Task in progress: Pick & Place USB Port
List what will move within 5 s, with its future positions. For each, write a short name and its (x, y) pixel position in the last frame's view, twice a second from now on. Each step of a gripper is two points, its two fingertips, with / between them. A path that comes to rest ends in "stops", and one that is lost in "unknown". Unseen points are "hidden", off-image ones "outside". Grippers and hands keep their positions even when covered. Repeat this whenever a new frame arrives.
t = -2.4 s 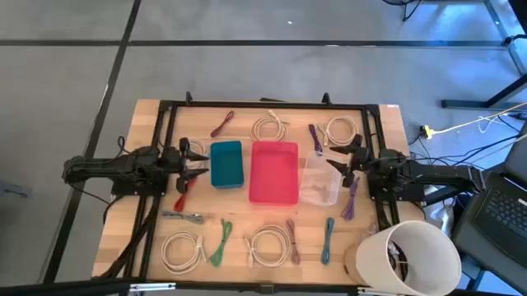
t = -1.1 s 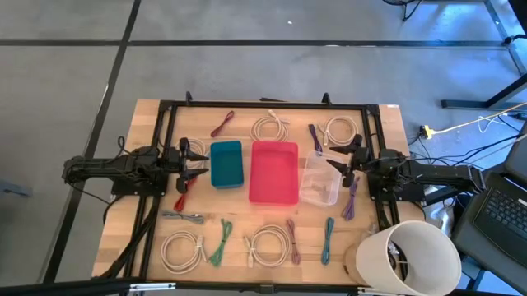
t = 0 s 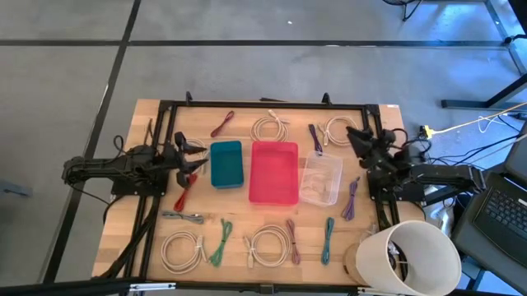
robot's left gripper: (207, 149)/(208, 158) (193, 129)/(192, 134) (176, 122)/(170, 128) (203, 117)/(201, 129) (212, 118)/(215, 128) (205, 113)/(211, 122) (197, 109)/(205, 116) (185, 125)/(192, 132) stops
robot's right gripper: (349, 133)/(348, 126) (340, 118)/(341, 109) (337, 118)/(336, 107) (328, 122)/(328, 110) (309, 136)/(311, 124) (317, 127)/(326, 119) (335, 122)/(346, 116) (337, 133)/(348, 127) (331, 138)/(340, 132) (334, 143)/(341, 136) (332, 150)/(337, 143)

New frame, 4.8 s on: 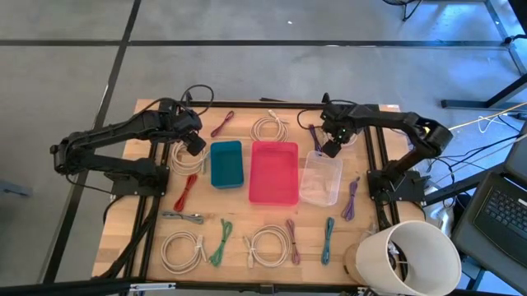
white coiled USB cable: (339, 131) (341, 131) (342, 131) (343, 126) (336, 118) (291, 127) (274, 156) (273, 164) stops
robot's right gripper: (332, 149)/(338, 141) (333, 141)/(334, 140) (334, 141)/(335, 140) (338, 139)/(339, 137) (328, 122)/(329, 120) (291, 146)/(292, 145) (274, 175)/(274, 174) (274, 180)/(274, 178) (272, 181)/(272, 179) (270, 181)/(272, 174) (279, 147)/(283, 137)

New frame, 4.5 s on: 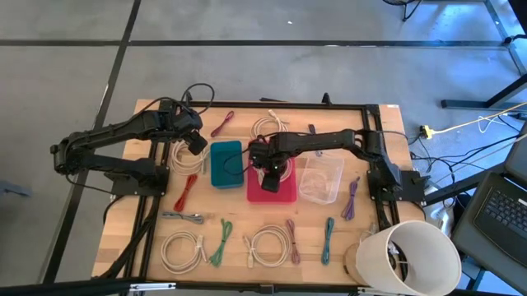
maroon bundled cable: (222, 124) (222, 124) (222, 124) (222, 124) (223, 122) (223, 116) (224, 110) (225, 114) (226, 131) (228, 147) (232, 157)
robot's left gripper: (188, 126)/(195, 133) (189, 127)/(196, 133) (204, 124)/(211, 129) (214, 122)/(220, 127) (218, 126)/(224, 130) (219, 126)/(223, 129) (223, 123)/(223, 123) (223, 104)/(223, 104) (222, 130)/(222, 130) (228, 153)/(228, 153) (230, 163)/(231, 163)
robot's right gripper: (270, 181)/(272, 174) (279, 147)/(283, 137) (318, 106)/(326, 99) (322, 102)/(331, 95) stops

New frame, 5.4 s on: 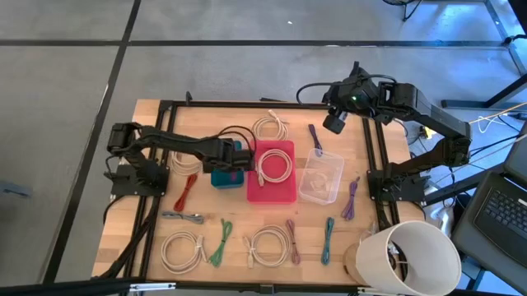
light purple bundled cable: (351, 200) (351, 200) (351, 200) (351, 200) (351, 200) (351, 200) (351, 200) (351, 200) (351, 200) (348, 194) (343, 184)
robot's left gripper: (235, 165)/(236, 165) (239, 167)/(239, 167) (239, 168)/(243, 168) (237, 165)/(246, 165) (223, 122)/(232, 124) (183, 91)/(191, 95) (169, 82)/(178, 87) stops
robot's right gripper: (326, 102)/(331, 91) (329, 104)/(334, 94) (329, 104)/(334, 94) (329, 104)/(334, 94) (324, 118)/(330, 110) (336, 164)/(345, 162) (348, 188)/(358, 189) (351, 212)/(362, 212) (346, 217)/(356, 217) (346, 215)/(354, 214) (348, 214)/(350, 214)

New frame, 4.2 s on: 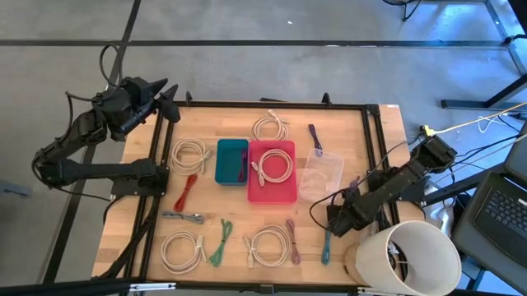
light purple bundled cable: (351, 200) (346, 190) (341, 180) (337, 170) (318, 162) hidden hidden hidden (309, 178) stops
robot's left gripper: (169, 80)/(178, 85) (169, 80)/(178, 85) (168, 79)/(177, 84) (172, 81)/(180, 86) (177, 85)/(185, 91) (177, 87)/(185, 93) stops
robot's right gripper: (346, 215)/(356, 215) (348, 215)/(350, 215) (354, 209)/(356, 209) (331, 185)/(333, 185) (316, 178)/(318, 178) (309, 184)/(311, 184) (308, 190)/(309, 190) (306, 195)/(308, 195) (300, 192)/(310, 190) (314, 160)/(325, 157) (312, 132)/(322, 128)

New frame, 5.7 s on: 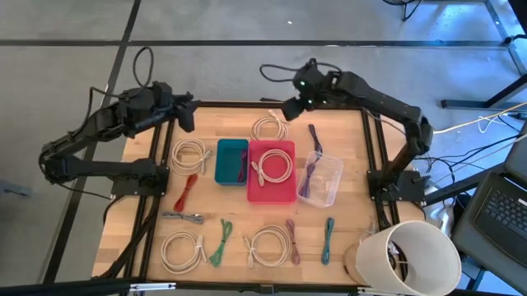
white coiled USB cable: (269, 130) (269, 130) (269, 130) (269, 130) (269, 125) (269, 118) (269, 118) (270, 143) (269, 169) (270, 177) (273, 183)
robot's right gripper: (288, 108)/(296, 104) (271, 125)/(278, 120) (276, 127)/(283, 123) (277, 131)/(283, 127) (278, 130)/(279, 129) (276, 125)/(276, 125) (279, 104)/(279, 104) (284, 124)/(285, 124) (281, 154)/(281, 154) (283, 170)/(283, 170) (279, 165)/(279, 165)

